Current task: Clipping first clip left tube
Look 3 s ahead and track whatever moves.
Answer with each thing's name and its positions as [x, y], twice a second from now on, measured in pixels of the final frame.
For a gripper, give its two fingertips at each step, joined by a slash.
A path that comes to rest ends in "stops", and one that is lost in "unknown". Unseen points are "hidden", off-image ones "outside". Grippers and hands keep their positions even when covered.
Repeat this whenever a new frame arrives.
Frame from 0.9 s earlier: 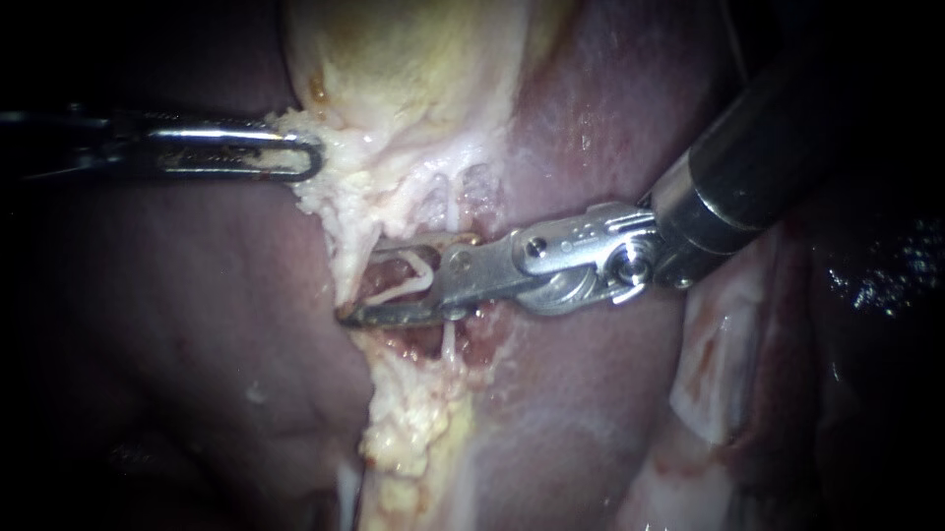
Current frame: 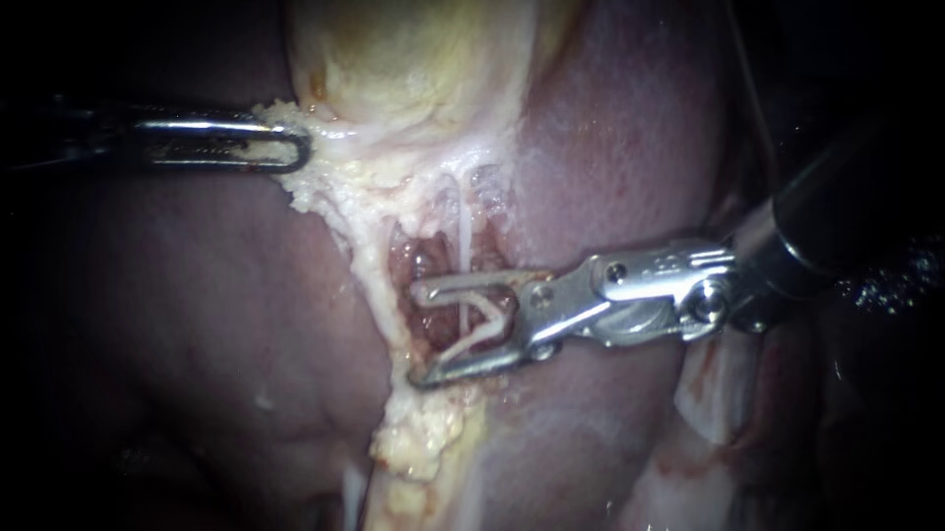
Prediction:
white surgical clip: [464, 324] [461, 331] [459, 338] [456, 345] [409, 378] [372, 383] [397, 417]
thick whitish tissue tube (cystic duct): [384, 305] [384, 305] [384, 305] [384, 305] [376, 308] [362, 311] [369, 333]
right gripper: [415, 292]/[411, 379] [414, 300]/[410, 385] [413, 309]/[409, 391] [412, 317]/[409, 397] [351, 345]/[360, 429] [313, 357]/[323, 437] [335, 392]/[351, 476]

